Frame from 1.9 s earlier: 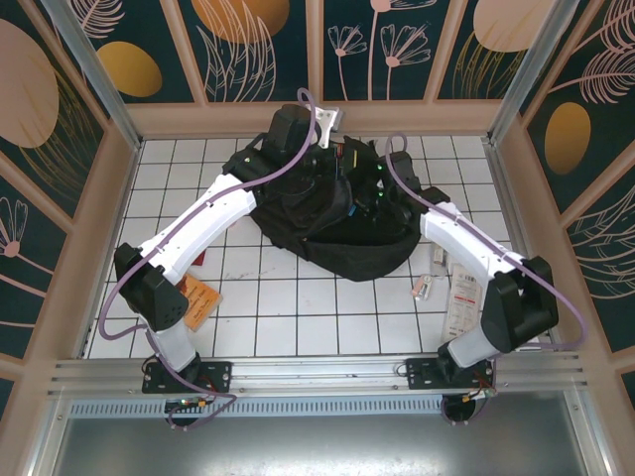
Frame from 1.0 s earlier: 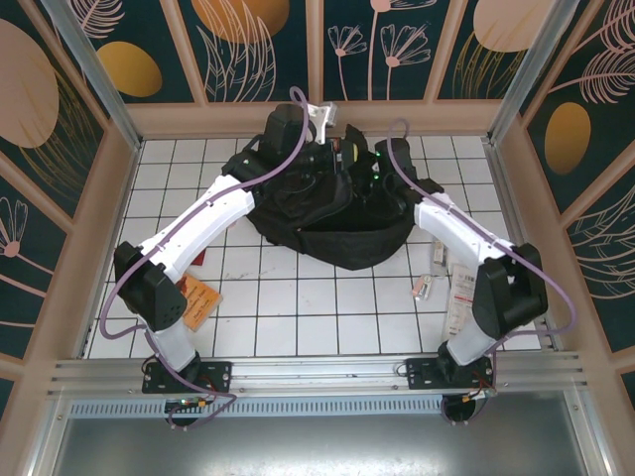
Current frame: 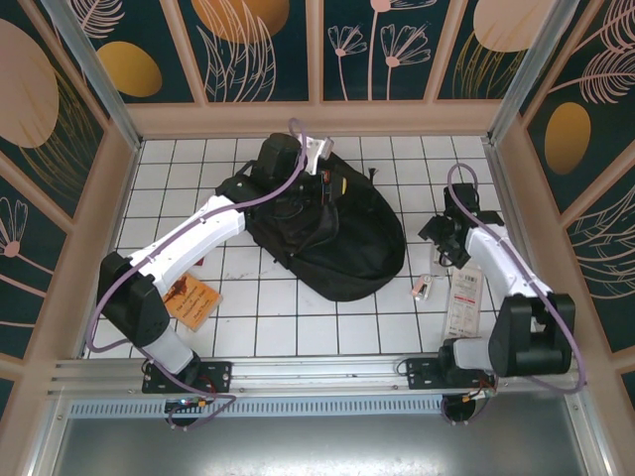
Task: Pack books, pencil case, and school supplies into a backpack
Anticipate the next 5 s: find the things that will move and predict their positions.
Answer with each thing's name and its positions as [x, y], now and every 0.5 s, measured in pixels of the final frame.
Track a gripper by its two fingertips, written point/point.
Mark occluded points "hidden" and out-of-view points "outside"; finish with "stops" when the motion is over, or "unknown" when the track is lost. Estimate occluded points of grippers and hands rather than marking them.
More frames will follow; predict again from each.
small clear plastic box: [439, 258] [438, 259] [434, 259] [432, 257] [432, 243] [390, 230] [362, 227] hidden hidden hidden hidden
robot's left gripper: [343, 183]/[344, 183] [341, 181]/[343, 182] [342, 183]/[343, 183] [342, 183]/[344, 184] [342, 184]/[343, 184] [344, 178]/[345, 179] [355, 166]/[356, 166] [360, 156]/[361, 156] [358, 154]/[359, 154] [353, 167]/[354, 167] [344, 182]/[345, 182]
robot's right gripper: [429, 238]/[454, 255] [431, 245]/[459, 262] [422, 246]/[446, 258] [428, 249]/[444, 257] [434, 232]/[450, 241] [386, 201]/[404, 209] [357, 211]/[372, 220] [340, 193]/[358, 206] [342, 189]/[362, 202] [383, 186]/[405, 199] [425, 260]/[450, 275]

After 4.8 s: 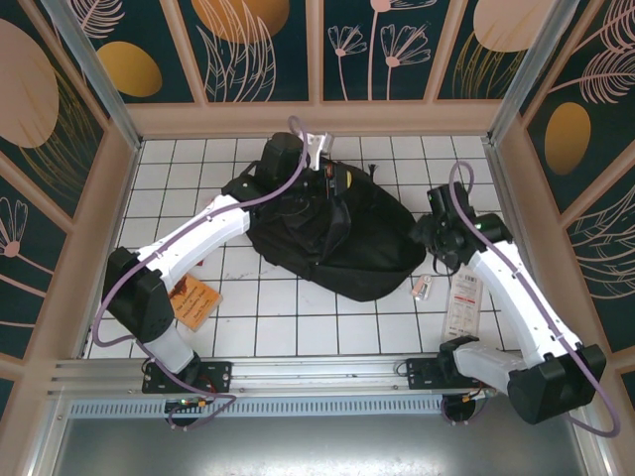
black backpack: [335, 229] [333, 229] [330, 229] [330, 229] [330, 229] [331, 228] [334, 225] [336, 222] [332, 215] stops
robot's left gripper: [348, 176]/[349, 177] [344, 181]/[345, 181] [344, 181]/[345, 181] [343, 180]/[344, 180] [344, 180]/[345, 180] [345, 177]/[346, 177] [347, 170]/[348, 170] [352, 163]/[352, 163] [352, 158]/[353, 158] [347, 157]/[348, 157] [344, 160]/[345, 160]
robot's right gripper: [420, 235]/[446, 251] [420, 280]/[441, 296] [414, 278]/[434, 293] [418, 285]/[429, 293] [424, 271]/[434, 278] [405, 223]/[415, 229] [363, 222]/[372, 228] [334, 203]/[340, 211] [316, 186]/[325, 204] [329, 188]/[341, 207] [344, 187]/[358, 202]

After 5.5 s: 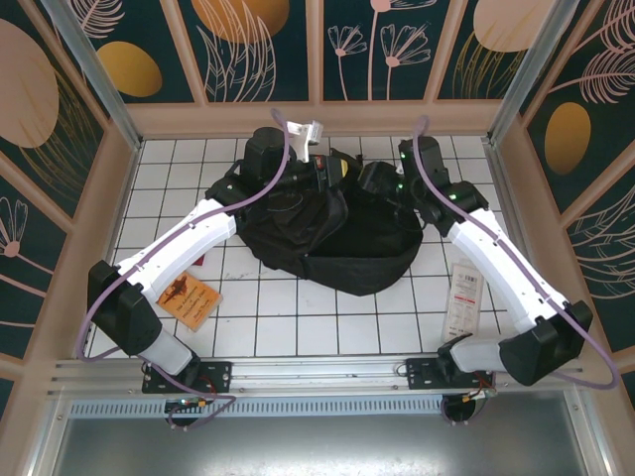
long flat stationery pack with barcode: [463, 302] [463, 302] [463, 302] [463, 302] [462, 302] [462, 302] [462, 302] [462, 302] [457, 302] [447, 302] [441, 302]
robot's left gripper: [344, 165]/[345, 165] [342, 176]/[343, 176] [342, 177]/[343, 177] [342, 177]/[343, 177] [341, 176]/[342, 176] [341, 176]/[342, 176] [339, 174]/[340, 175] stops
robot's right gripper: [367, 177]/[388, 185] [460, 235]/[486, 260] [444, 267]/[470, 291] [444, 276]/[467, 293] [449, 281]/[462, 291] [437, 272]/[460, 287] [439, 256]/[469, 271] [464, 265]/[486, 293] [445, 259]/[469, 283] [440, 247]/[465, 273] [451, 278]/[472, 308]

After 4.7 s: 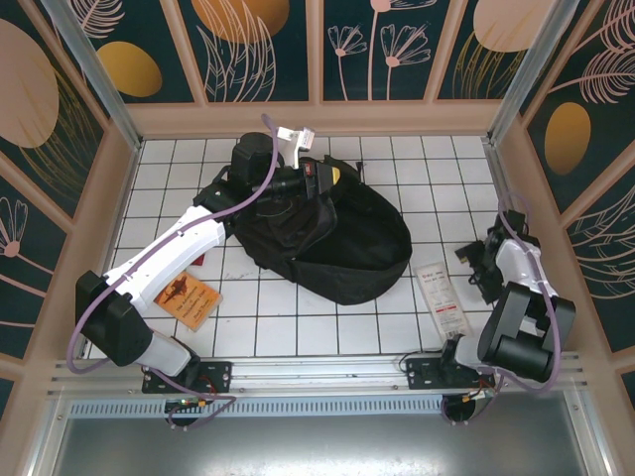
long flat stationery pack with barcode: [443, 301] [440, 302] [412, 310] [412, 310] [398, 300] [384, 290] [378, 286] [375, 284] [380, 278] [422, 255] [450, 207]
robot's left gripper: [336, 172]/[337, 172] [337, 172]/[338, 172] [351, 195]/[352, 195] [347, 205]/[348, 205] [347, 205]/[348, 205] [344, 202]/[345, 202] [344, 202]/[345, 202] [346, 203]/[347, 203] [347, 202]/[348, 202] [343, 178]/[344, 178] [340, 167]/[342, 167]
robot's right gripper: [463, 264]/[484, 293] [436, 272]/[457, 300] [420, 266]/[438, 295] [438, 281]/[461, 309] [413, 276]/[431, 304] [421, 238]/[439, 265] [410, 276]/[428, 302] [404, 275]/[412, 290] [412, 282]/[413, 283] [444, 247]/[444, 248] [475, 184]/[475, 184]

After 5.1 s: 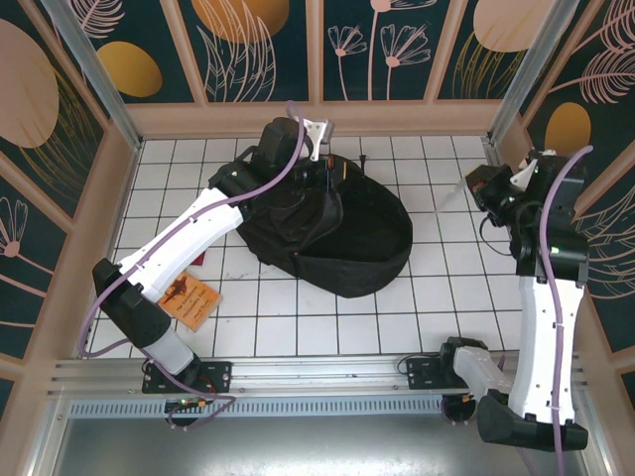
black backpack: [324, 225] [329, 221] [329, 214] [339, 208] [342, 202] [338, 201] [334, 216] [330, 231] stops
long flat stationery pack with barcode: [451, 195] [429, 189] [372, 195] [355, 194] [342, 198] [335, 210] [332, 223] [329, 235] hidden hidden hidden
robot's left gripper: [341, 167]/[342, 167] [346, 165]/[348, 165] [348, 157]/[349, 156] [344, 139]/[346, 138] [338, 126]/[339, 126] [341, 132]/[342, 131] [346, 158]/[347, 158] [354, 190]/[355, 190] [348, 198]/[355, 199] [345, 192]/[358, 194] [302, 185]/[319, 184]
robot's right gripper: [471, 174]/[472, 175] [429, 148]/[430, 149] [386, 155]/[386, 156] [364, 152]/[364, 153] [352, 165]/[352, 165] [346, 169]/[357, 180] [372, 159]/[391, 174] [385, 181]/[406, 191] [379, 210]/[390, 228] [378, 193]/[383, 215] [360, 221]/[372, 233]

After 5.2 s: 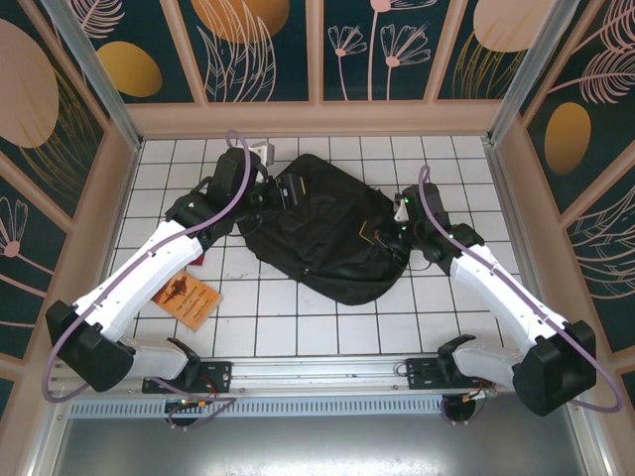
black backpack: [326, 230] [331, 230] [336, 229] [340, 225] [338, 222] [338, 222] [338, 222] [338, 221] [319, 205] [309, 200] [303, 199]
long flat stationery pack with barcode: hidden hidden hidden [340, 227] [336, 226] [337, 226] [337, 227] [335, 224] [315, 201] [305, 194] [299, 193]
small pink box: hidden hidden hidden [217, 201] [217, 201] [217, 201] [217, 201] [212, 204] hidden hidden [287, 198]
robot's left gripper: [279, 188]/[298, 185] [243, 243]/[243, 242] [252, 221]/[252, 221] [222, 177]/[246, 167] [206, 214]/[227, 189] [216, 219]/[225, 190] [218, 215]/[223, 194] [217, 216]/[221, 200] [216, 205]/[224, 193] [258, 219]/[265, 210] [291, 209]/[296, 201]
robot's right gripper: [362, 232]/[365, 234] [360, 229]/[362, 230] [354, 225]/[355, 226] [337, 196]/[338, 198] [334, 200]/[335, 201] [334, 202]/[335, 204] [335, 206]/[336, 207] [335, 198]/[336, 200] [311, 167]/[312, 169] [299, 151]/[299, 153] [292, 155]/[292, 157]

